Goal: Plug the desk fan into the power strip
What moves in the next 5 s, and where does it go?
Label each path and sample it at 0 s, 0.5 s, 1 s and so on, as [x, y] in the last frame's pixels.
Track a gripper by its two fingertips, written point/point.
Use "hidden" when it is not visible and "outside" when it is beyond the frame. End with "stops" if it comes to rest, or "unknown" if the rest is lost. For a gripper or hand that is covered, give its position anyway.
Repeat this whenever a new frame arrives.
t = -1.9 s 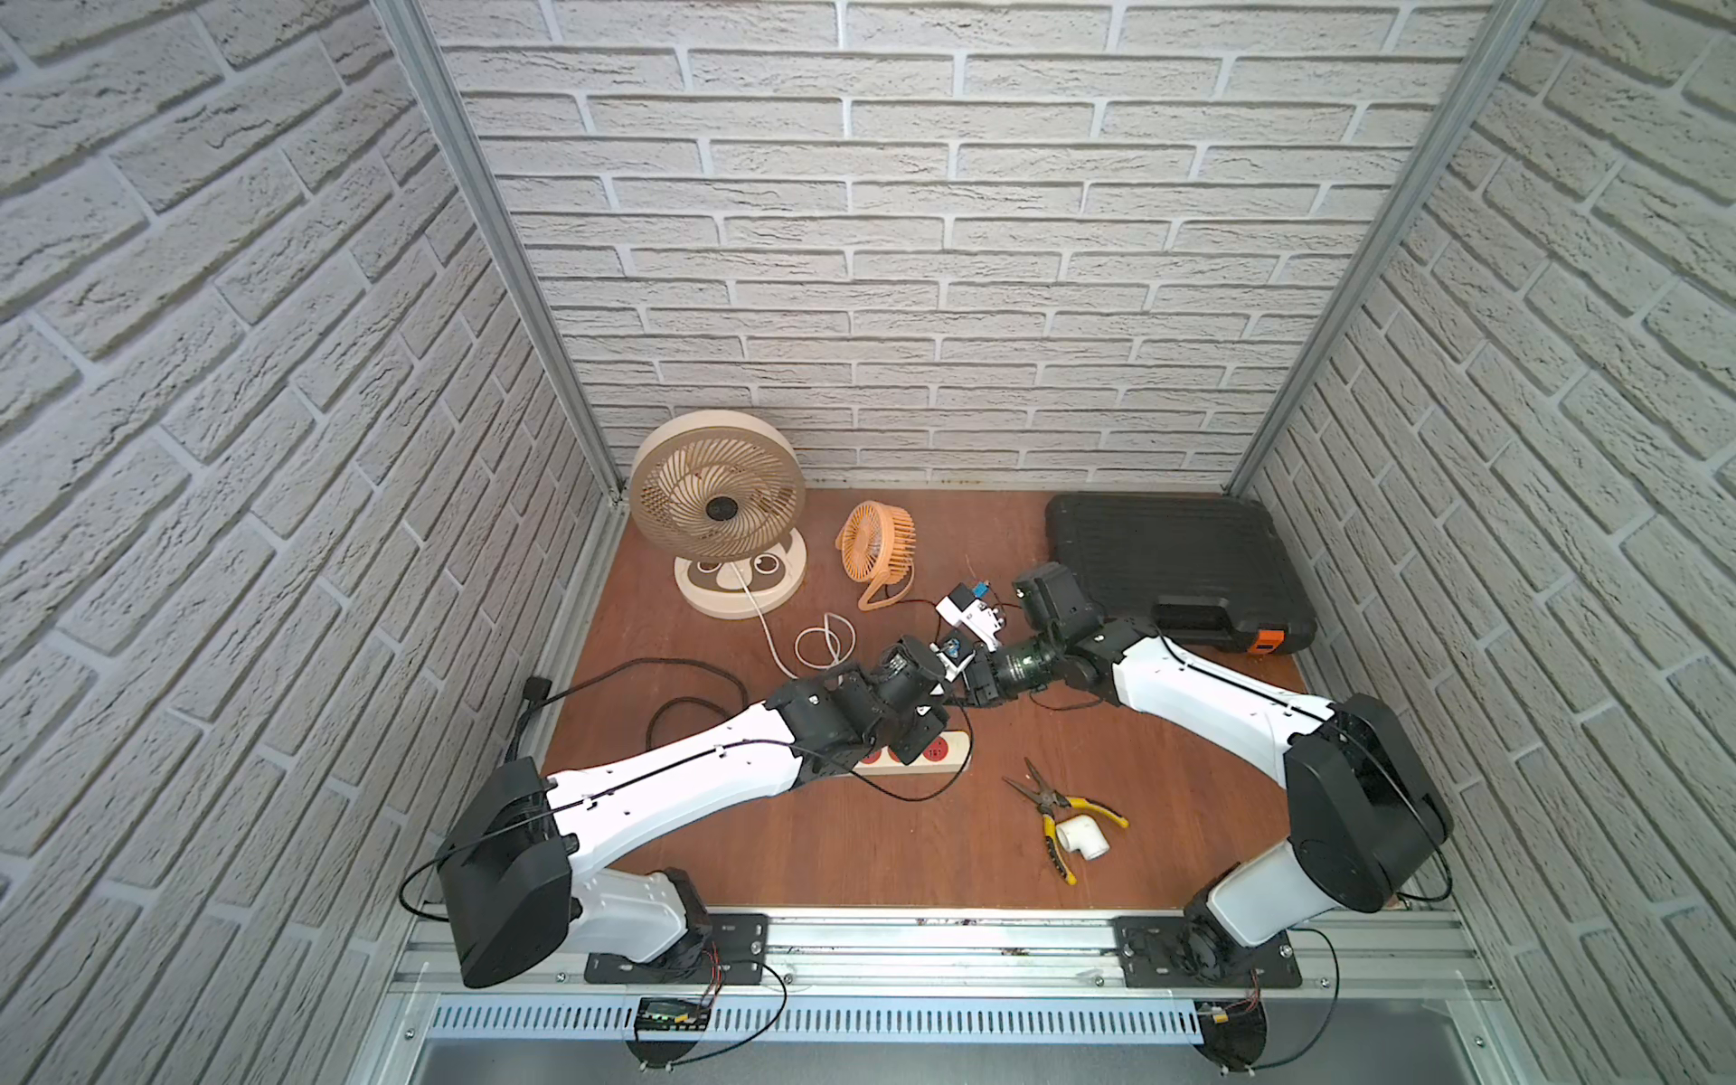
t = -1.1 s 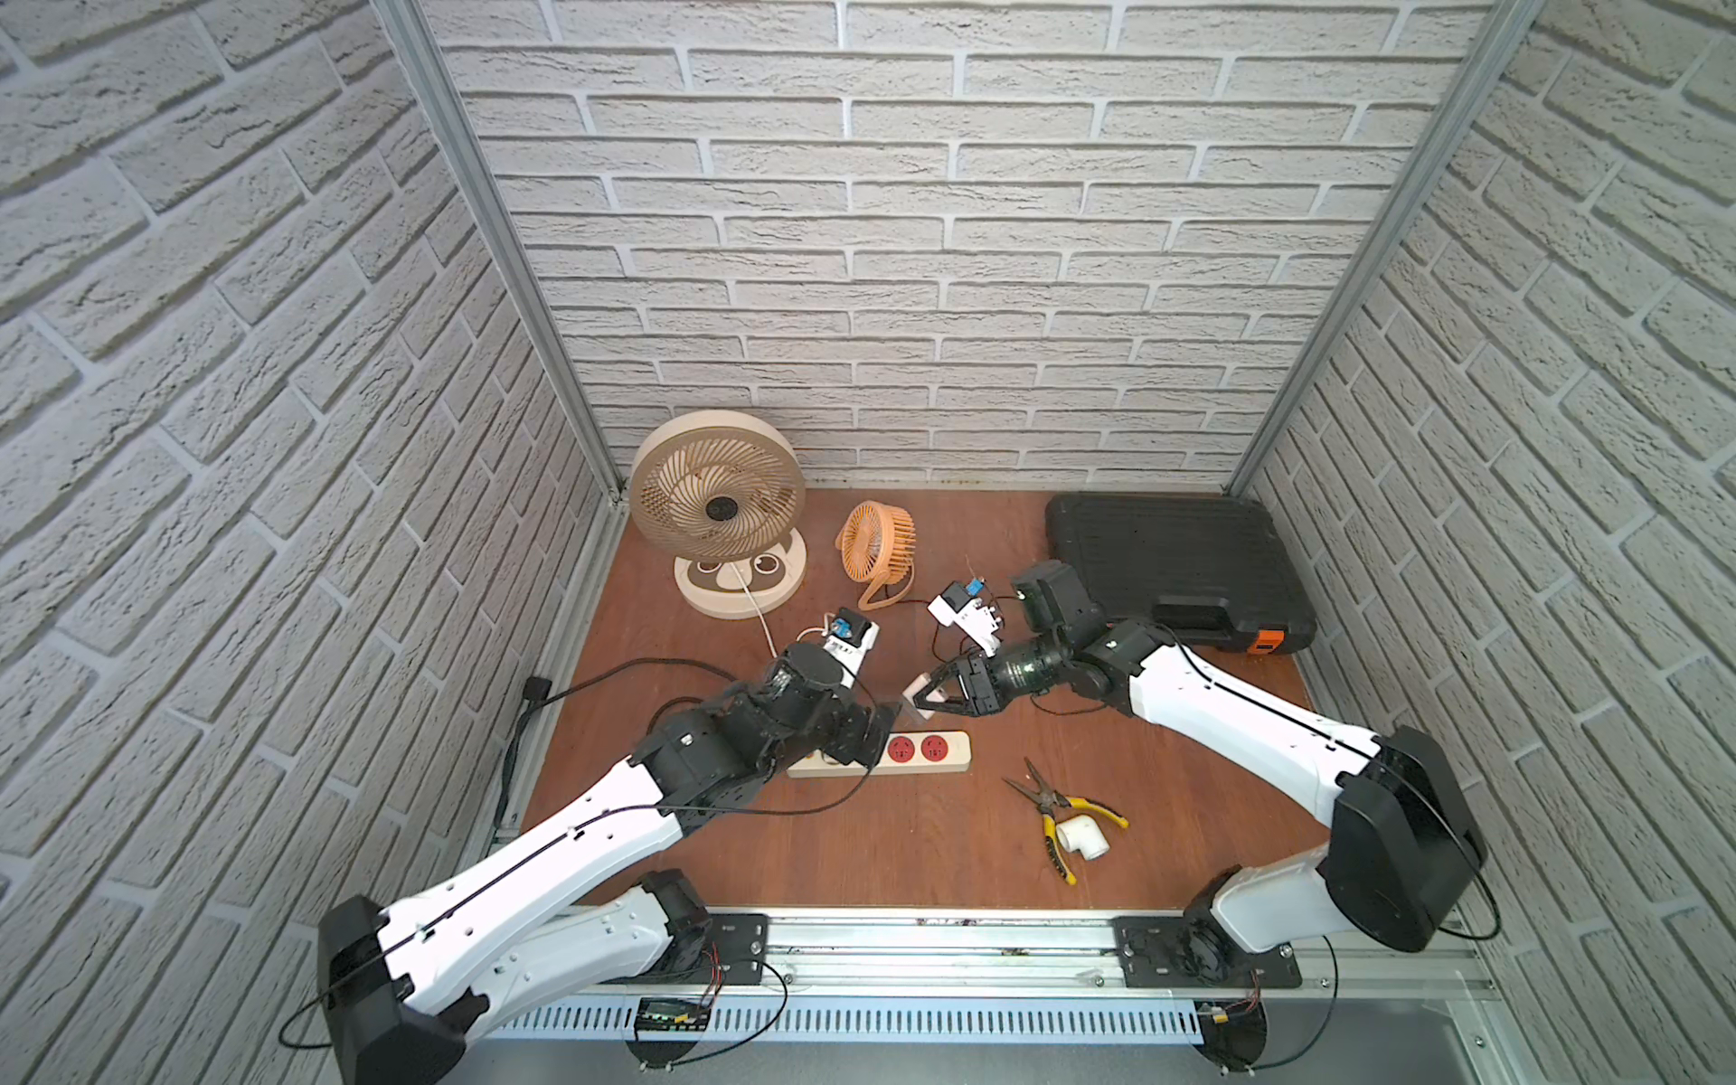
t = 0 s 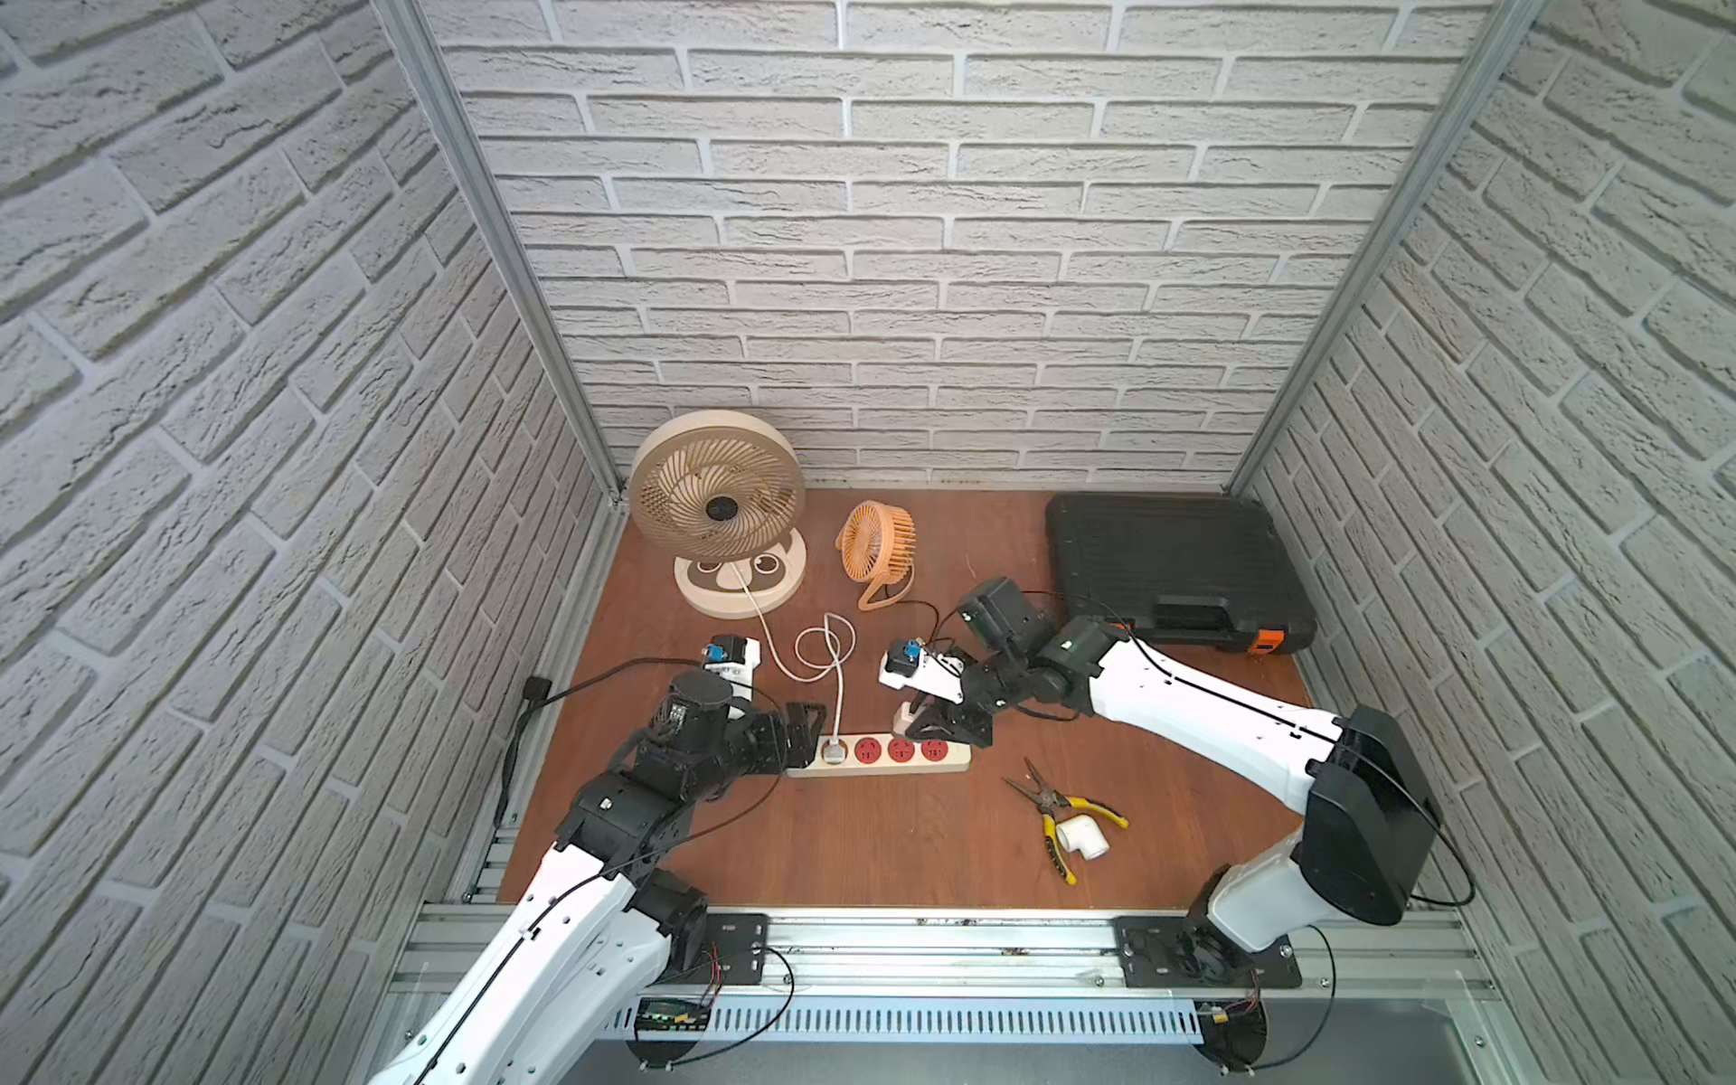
pale pink fan plug adapter: [903, 719] [903, 732] [898, 732] [898, 732] [898, 735] [901, 741] [901, 741] [901, 741] [895, 749] [879, 762] [879, 762]
robot's left gripper: [760, 713]/[823, 710] [748, 717]/[811, 710] [748, 718]/[811, 711] [749, 717]/[811, 710] [750, 719]/[812, 711] [750, 719]/[812, 711] [750, 719]/[812, 711] [750, 719]/[812, 710] [730, 717]/[793, 705] [735, 731]/[794, 717] [800, 744]/[830, 743]
robot's right gripper: [911, 735]/[912, 713] [912, 755]/[911, 733] [901, 747]/[900, 725] [902, 746]/[900, 725] [903, 752]/[901, 730] [905, 754]/[904, 733] [905, 755]/[904, 734] [901, 758]/[902, 736] [893, 766]/[895, 744] [875, 779]/[878, 757] [874, 778]/[878, 756]

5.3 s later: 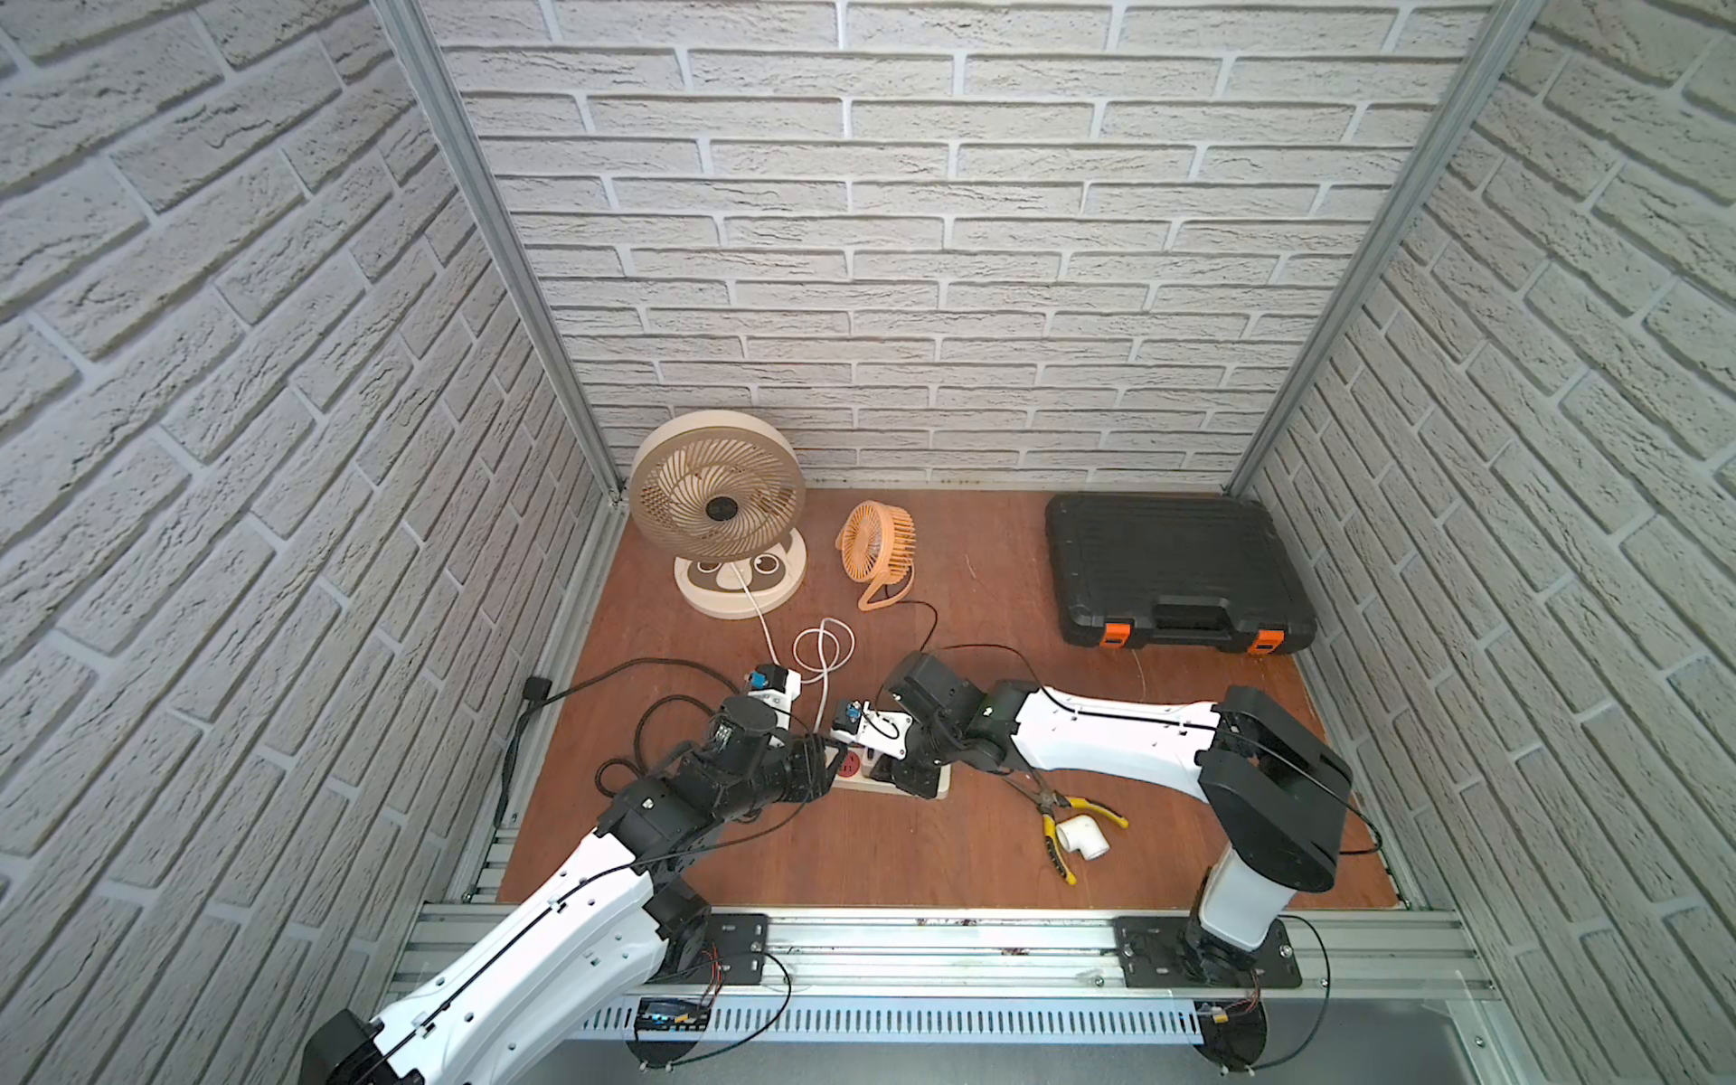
robot's left gripper: [815, 748]/[844, 747] [821, 742]/[848, 740] [827, 743]/[848, 741] [841, 750]/[858, 748] [849, 751]/[864, 749] stops
robot's right gripper: [874, 778]/[879, 755] [887, 806]/[907, 742] [899, 777]/[942, 726] [895, 758]/[912, 750] [884, 757]/[902, 751] stops

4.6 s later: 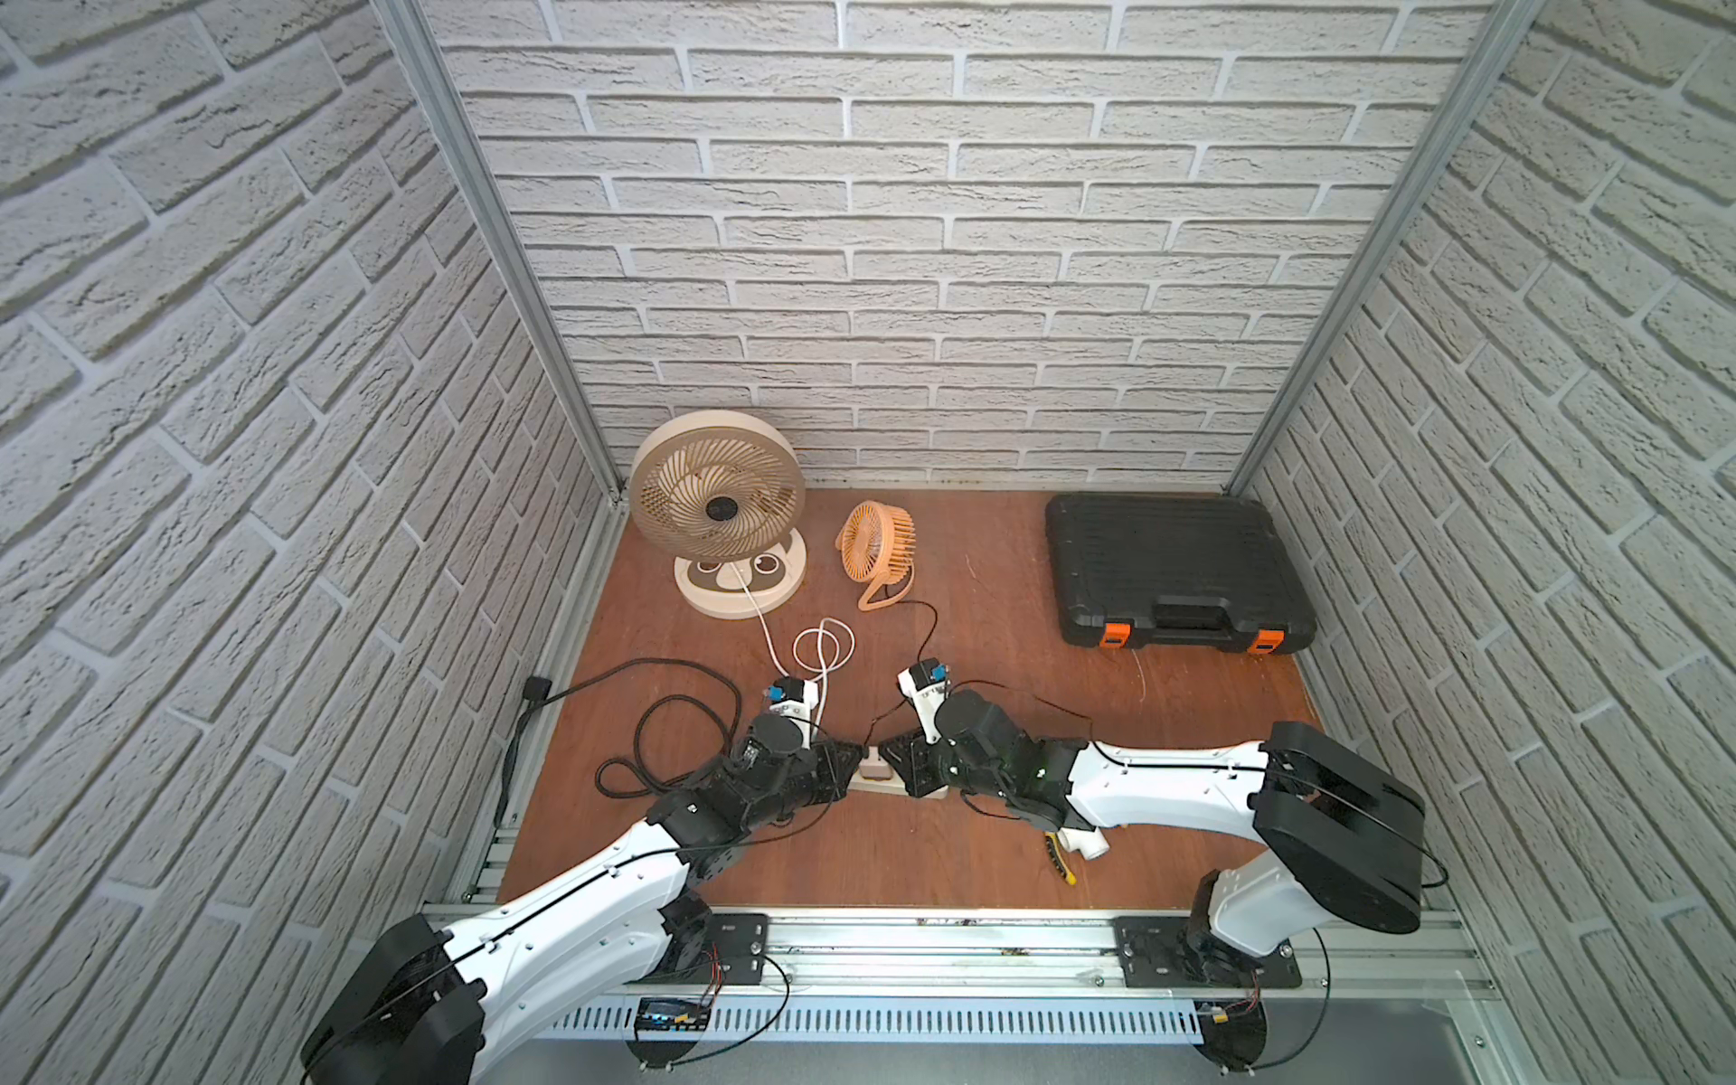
pale pink fan plug adapter: [876, 768] [876, 768] [876, 768] [876, 768] [876, 770] [874, 771] [875, 772] [877, 777] [880, 798] [873, 814] [873, 814]
robot's right gripper: [880, 755]/[889, 751] [881, 756]/[891, 752] [881, 758]/[891, 754] [885, 757]/[893, 754] [883, 760]/[891, 757] [882, 764]/[890, 762] [882, 766]/[889, 764] [879, 772]/[887, 770] [899, 844]/[910, 836] [928, 847]/[948, 827] [936, 814]/[973, 768]

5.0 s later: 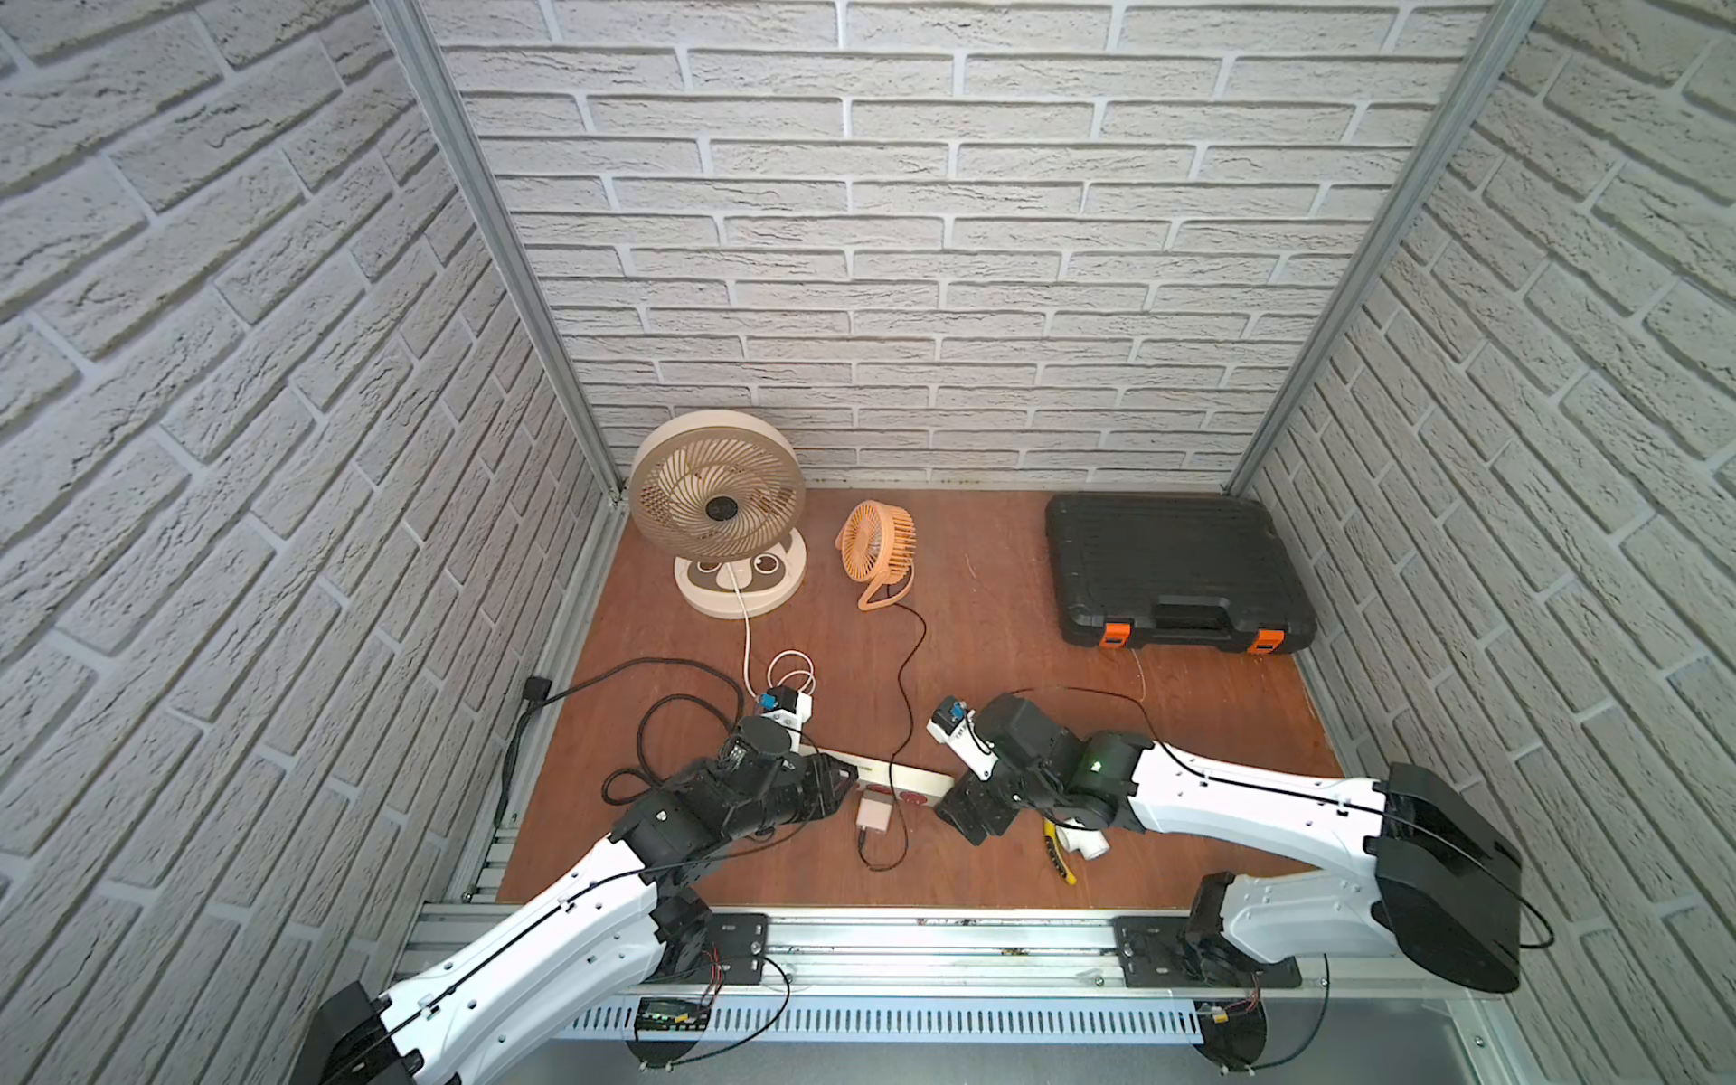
pale pink fan plug adapter: [873, 814] [871, 814] [857, 787] [854, 773] [858, 755] stops
robot's left gripper: [838, 776]/[856, 773] [819, 778]/[847, 771] [822, 771]/[850, 765] [832, 751]/[859, 745] [846, 721]/[873, 714] [851, 712]/[877, 706] [835, 713]/[859, 704] [823, 713]/[846, 705] [818, 719]/[842, 710] [804, 710]/[834, 700] [773, 716]/[825, 700]
robot's right gripper: [936, 813]/[973, 768] [928, 809]/[946, 782] [920, 803]/[930, 791] [911, 800]/[922, 794] [920, 794]/[944, 781] [925, 808]/[952, 772] [879, 781]/[909, 741] [864, 763]/[882, 739] [865, 761]/[878, 743] [863, 762]/[887, 729] [894, 787]/[937, 729]

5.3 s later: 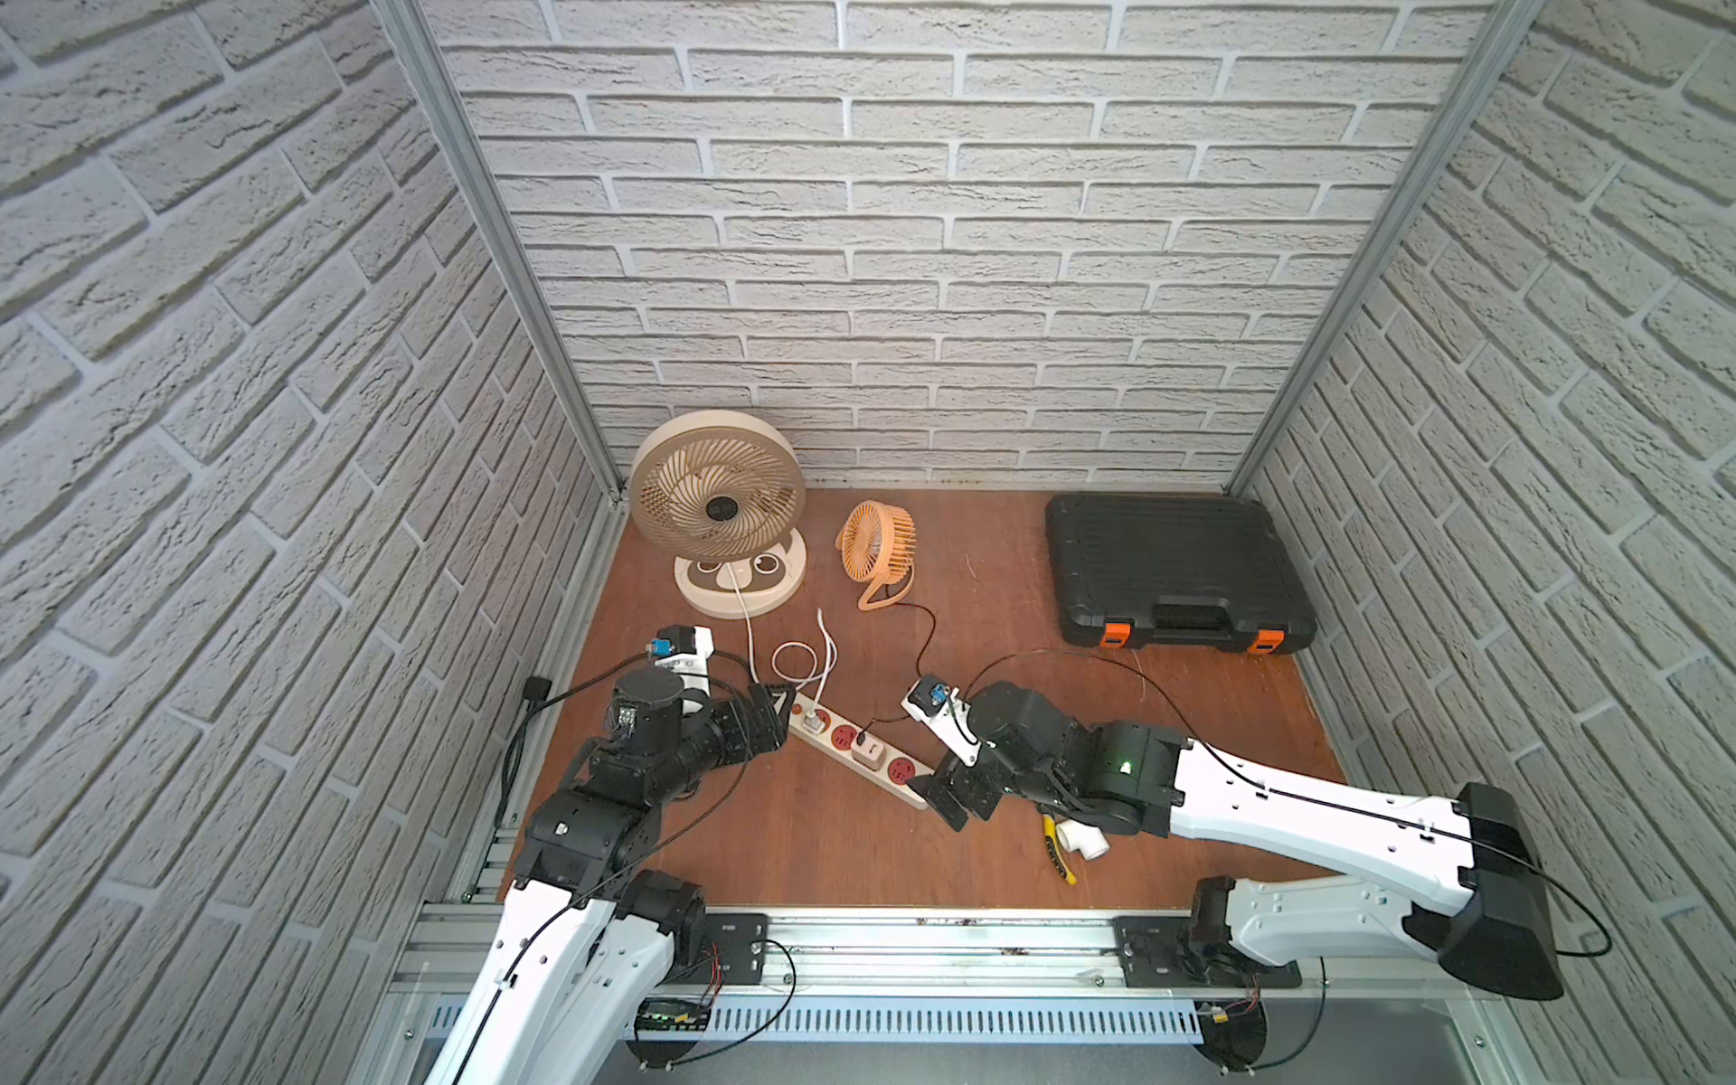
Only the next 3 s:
robot's left gripper: [729, 703]/[792, 688] [690, 684]/[762, 669] [663, 681]/[733, 669] [661, 675]/[727, 666] [664, 633]/[729, 627] [670, 625]/[735, 626] [697, 626]/[759, 636]
robot's right gripper: [910, 782]/[953, 717] [991, 704]/[1044, 653] [1075, 672]/[1142, 645] [1115, 655]/[1186, 651] [1120, 644]/[1189, 649] [1106, 647]/[1171, 648] [1097, 621]/[1161, 619]

